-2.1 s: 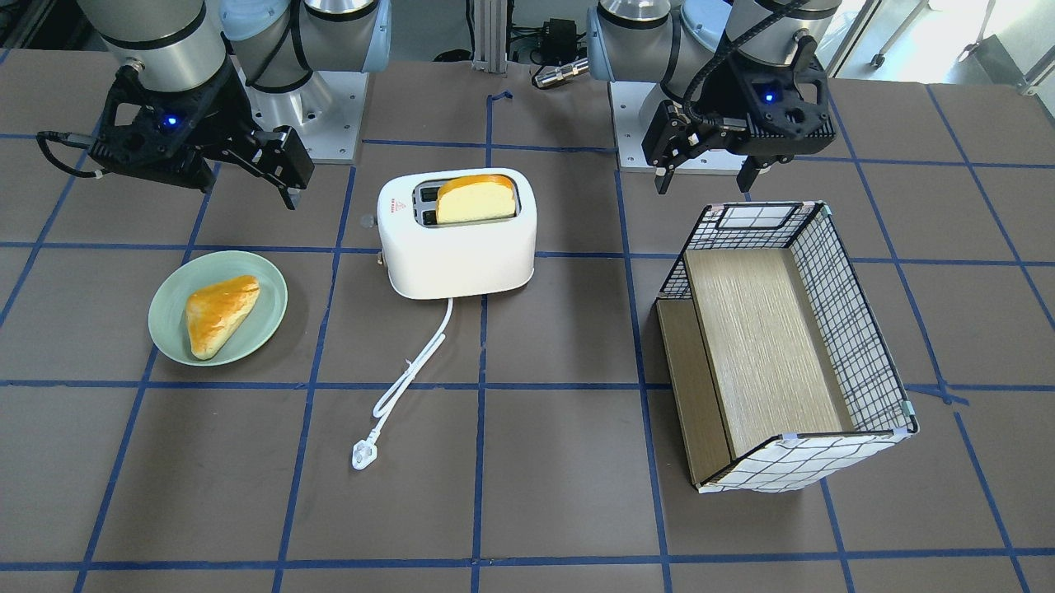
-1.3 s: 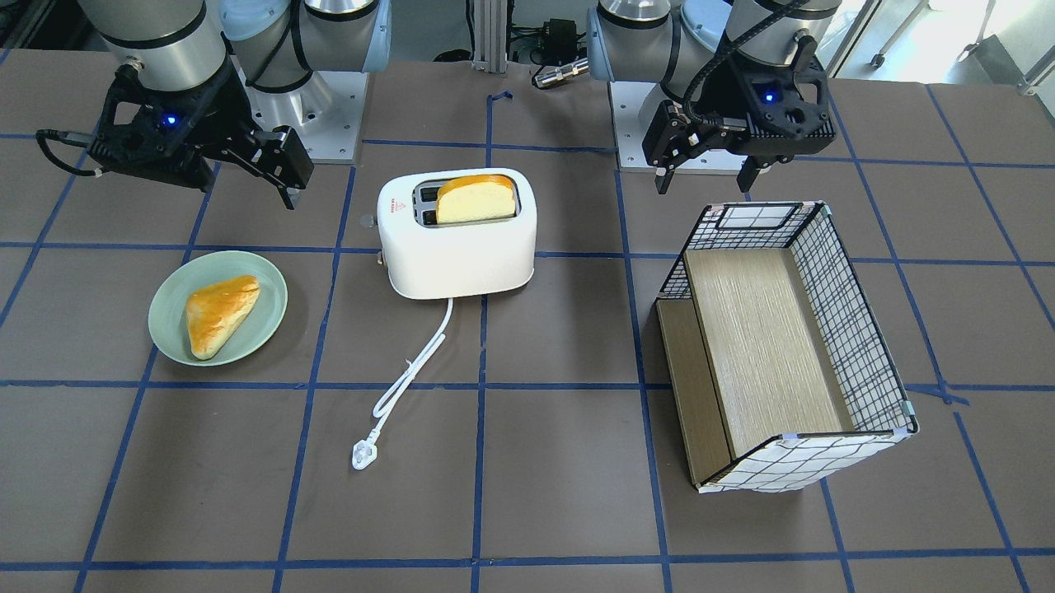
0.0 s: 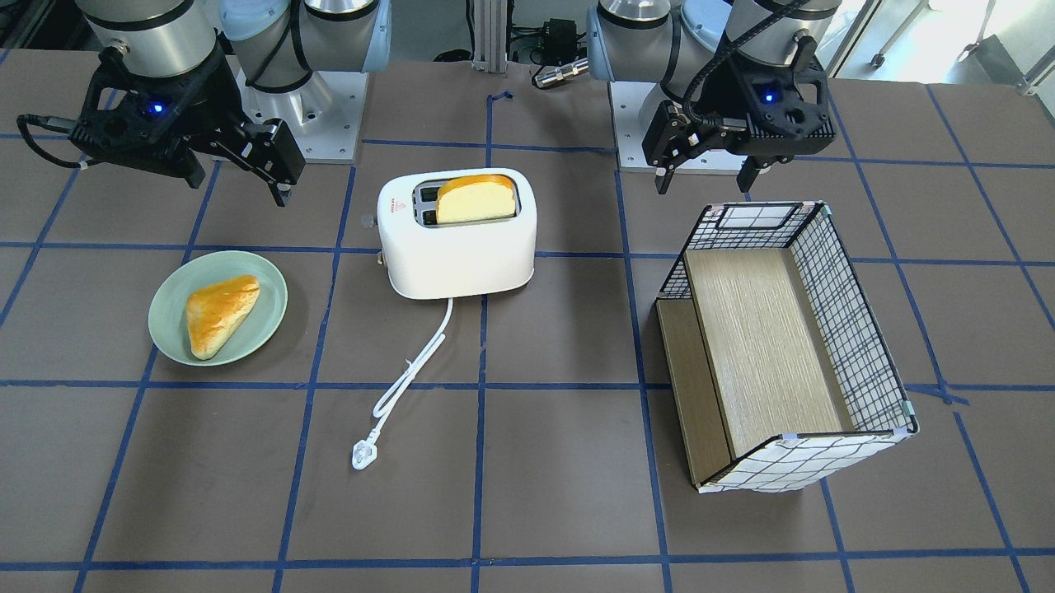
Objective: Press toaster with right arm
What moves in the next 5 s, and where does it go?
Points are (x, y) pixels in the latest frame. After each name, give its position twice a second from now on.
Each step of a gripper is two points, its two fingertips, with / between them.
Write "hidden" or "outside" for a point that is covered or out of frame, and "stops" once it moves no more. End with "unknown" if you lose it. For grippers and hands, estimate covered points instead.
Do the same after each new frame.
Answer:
robot's right gripper: (282, 201)/(203, 184) (280, 205)/(202, 187) (279, 207)/(201, 189) (270, 212)/(197, 199) (258, 222)/(217, 218) (265, 227)/(265, 227) (305, 226)/(305, 226) (336, 225)/(336, 225) (356, 213)/(356, 213) (365, 206)/(364, 206) (371, 208)/(371, 208)

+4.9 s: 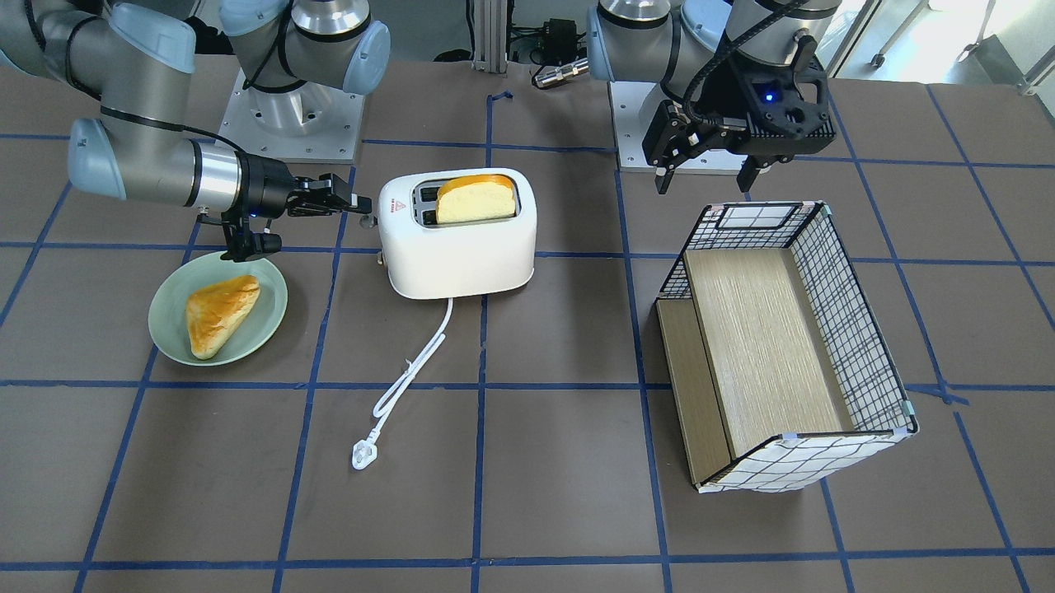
robot's right gripper: (370, 206)/(370, 206) (372, 210)/(372, 210) (372, 217)/(371, 217) (371, 224)/(371, 224) (372, 226)/(372, 226) (372, 229)/(372, 229) (370, 228)/(370, 228) (360, 224)/(352, 225) (296, 224)/(249, 223) (221, 210)/(160, 199) (247, 207)/(175, 190)

